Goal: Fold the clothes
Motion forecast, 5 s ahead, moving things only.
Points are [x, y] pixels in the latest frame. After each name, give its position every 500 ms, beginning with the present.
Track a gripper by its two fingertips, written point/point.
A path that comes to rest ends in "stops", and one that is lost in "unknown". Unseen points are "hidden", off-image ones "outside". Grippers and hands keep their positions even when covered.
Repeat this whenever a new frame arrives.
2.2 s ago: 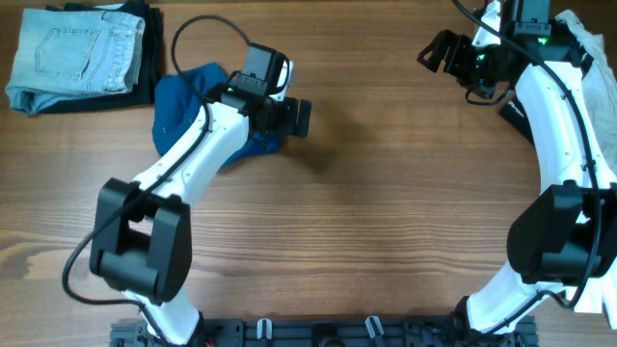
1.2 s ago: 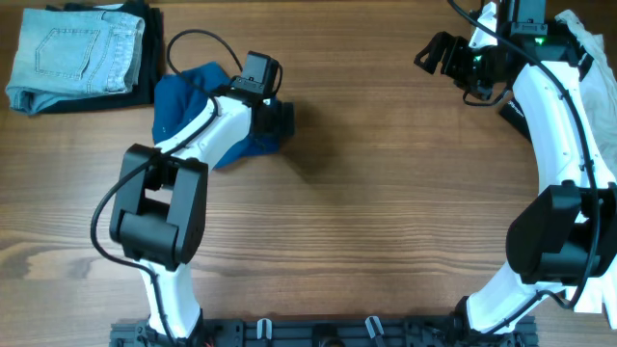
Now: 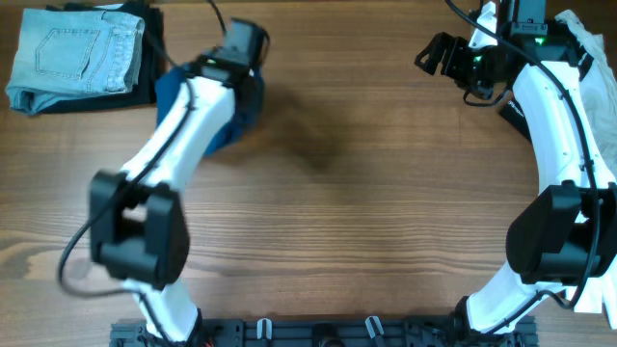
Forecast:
folded blue shirt: [207, 102] [129, 49] [49, 17] [15, 17] [12, 19] [43, 32] [94, 39] [108, 40] stops
robot's left gripper: [232, 92]/[235, 92] [127, 7]/[131, 8] outside outside outside [50, 29]/[54, 29] [122, 20]/[169, 25] outside [64, 56]/[108, 52] [67, 52]/[112, 47] [111, 0]/[164, 3]
robot's right gripper: [417, 61]/[454, 79] [417, 62]/[454, 79] [418, 62]/[455, 79] [418, 60]/[455, 77] [419, 56]/[456, 73] [417, 56]/[454, 73] [416, 56]/[454, 73] [416, 56]/[454, 73] [404, 58]/[443, 74] [404, 55]/[443, 68] [431, 35]/[481, 33]

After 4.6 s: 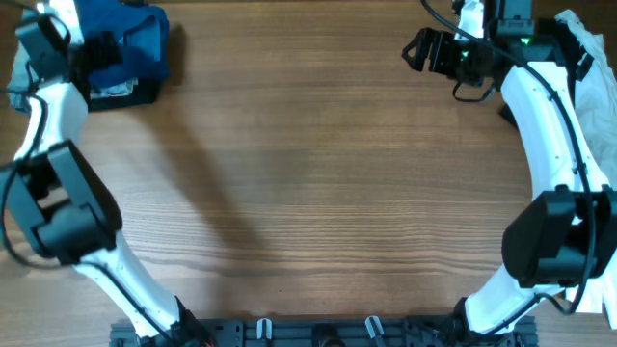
robot's left gripper: [67, 38]/[114, 32] [126, 7]/[178, 10] [133, 11]/[184, 15] [133, 11]/[184, 15] [134, 12]/[185, 15] [134, 12]/[184, 15] [134, 12]/[185, 16] [134, 12]/[184, 15] [134, 12]/[185, 16] [120, 27]/[176, 31] [137, 117]/[193, 121]
robot's right gripper: [405, 53]/[445, 63] [432, 43]/[482, 41] [437, 38]/[477, 64] [461, 61]/[508, 85] [446, 160]/[491, 170] [434, 180]/[479, 182] [420, 184]/[470, 174] stops

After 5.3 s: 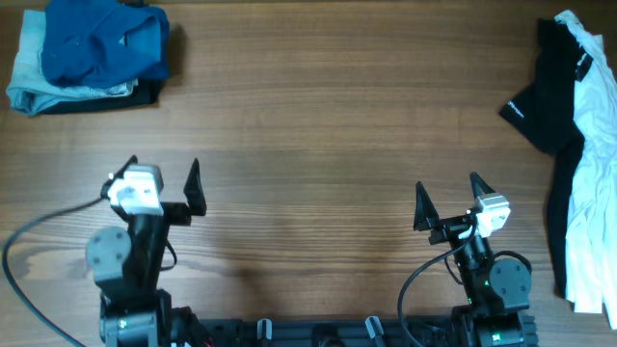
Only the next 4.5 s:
robot's left gripper: [137, 155]/[194, 159] [143, 171]/[199, 176] [139, 173]/[197, 177] [148, 178]/[203, 182] [152, 182]/[205, 185] stops

